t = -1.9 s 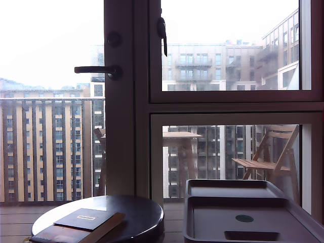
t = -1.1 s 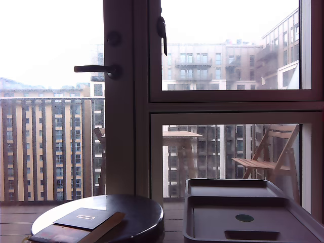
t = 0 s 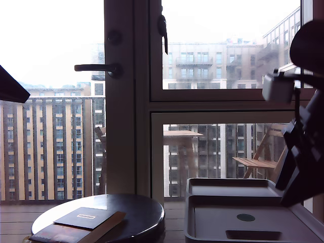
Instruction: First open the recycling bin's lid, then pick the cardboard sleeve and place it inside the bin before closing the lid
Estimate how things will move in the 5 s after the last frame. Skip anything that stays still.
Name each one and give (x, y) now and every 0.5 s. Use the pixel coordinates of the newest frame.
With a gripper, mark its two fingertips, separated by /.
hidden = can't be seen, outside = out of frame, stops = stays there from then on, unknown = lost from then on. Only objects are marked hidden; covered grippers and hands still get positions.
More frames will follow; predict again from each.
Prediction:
grey recycling bin lid: (248, 219) (248, 219) (248, 219) (248, 219) (247, 218) (249, 217) (253, 204) (254, 183) (253, 172) stops
left gripper: (30, 95)/(25, 102) (25, 106)/(20, 113) (26, 115)/(20, 122) (27, 117)/(21, 125) (27, 117)/(21, 125) (27, 117)/(21, 125) (24, 120)/(17, 128) (24, 139)/(12, 149) (44, 198)/(15, 221) (51, 210)/(20, 230) (58, 222)/(24, 239)
right gripper: (282, 205)/(277, 188) (264, 223)/(260, 207) (262, 235)/(256, 223) (259, 242)/(252, 236) (256, 242)/(251, 239) (259, 242)/(255, 237) (258, 219)/(255, 213) (251, 183)/(249, 179) (249, 171)/(247, 167) stops

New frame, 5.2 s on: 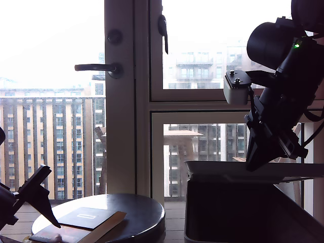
grey recycling bin lid: (253, 172) (253, 172) (254, 172) (249, 165) (246, 160) stops
printed cardboard sleeve: (80, 227) (86, 226) (97, 226) (112, 226) (127, 218) (141, 206) (167, 207) (193, 220) (200, 224) (206, 227) hidden
left gripper: (60, 227)/(26, 242) (61, 230)/(45, 239) (64, 232)/(61, 235) (75, 227)/(74, 229) (89, 208)/(88, 211) (104, 189)/(103, 192) (129, 189)/(127, 192) (156, 196)/(154, 199) (175, 178)/(170, 187) (193, 160)/(186, 174) (184, 150)/(177, 165)
right gripper: (249, 171)/(247, 167) (249, 171)/(247, 167) (250, 171)/(248, 167) (247, 159)/(245, 155) (244, 150)/(241, 147) stops

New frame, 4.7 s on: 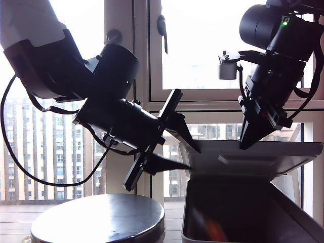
grey recycling bin lid: (246, 159) (246, 160) (247, 161) (248, 169) (250, 189) (250, 205) (248, 215) (246, 219) stops
left gripper: (201, 152)/(193, 169) (171, 147)/(164, 160) (139, 138)/(134, 146) (117, 117)/(114, 121) (112, 77)/(108, 82) (105, 55)/(101, 61) (97, 64)/(92, 69) (86, 70)/(81, 75) (36, 74)/(32, 79) outside outside
right gripper: (244, 150)/(240, 146) (244, 151)/(241, 147) (245, 152)/(242, 149) (247, 164)/(244, 160) (249, 192)/(245, 186) (248, 203)/(245, 198) (245, 190)/(242, 187) (246, 152)/(243, 150) (288, 88)/(284, 86) outside outside

